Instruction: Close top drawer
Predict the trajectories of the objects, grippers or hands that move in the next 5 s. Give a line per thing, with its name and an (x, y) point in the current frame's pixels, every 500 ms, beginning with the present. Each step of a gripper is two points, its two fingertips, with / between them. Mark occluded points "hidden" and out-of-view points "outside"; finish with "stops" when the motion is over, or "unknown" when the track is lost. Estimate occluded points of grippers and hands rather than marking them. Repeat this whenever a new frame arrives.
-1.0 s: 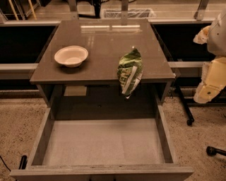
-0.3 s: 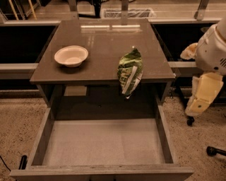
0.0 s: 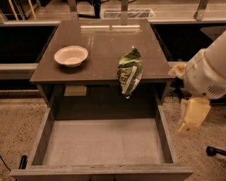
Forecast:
gray drawer with black handle: (103, 134) (103, 134) (103, 134) (103, 134) (103, 134) (103, 133) (103, 133) (103, 131) (103, 127) (104, 123) (104, 115)
white gripper with yellow fingers: (169, 73)/(179, 133) (158, 105)/(165, 166) (150, 140)/(157, 180) (151, 141)/(157, 180) (150, 158)/(157, 180) (149, 176)/(155, 180) (145, 179)/(151, 180) (142, 179)/(147, 180) (142, 173)/(145, 180) (141, 162)/(146, 180) (143, 145)/(145, 180)

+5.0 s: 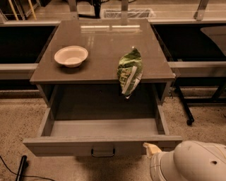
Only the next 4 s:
gray drawer with black handle: (104, 115) (104, 115) (104, 115) (104, 111) (104, 106) (104, 103) (104, 98) (105, 93) (105, 87)
white gripper with yellow fingers: (143, 145)/(145, 180) (140, 147)/(140, 169) (136, 150)/(136, 158) (136, 147)/(136, 151) (134, 141)/(134, 144) (129, 137)/(129, 141) (130, 128)/(128, 142) (133, 117)/(130, 144) (136, 105)/(131, 146)

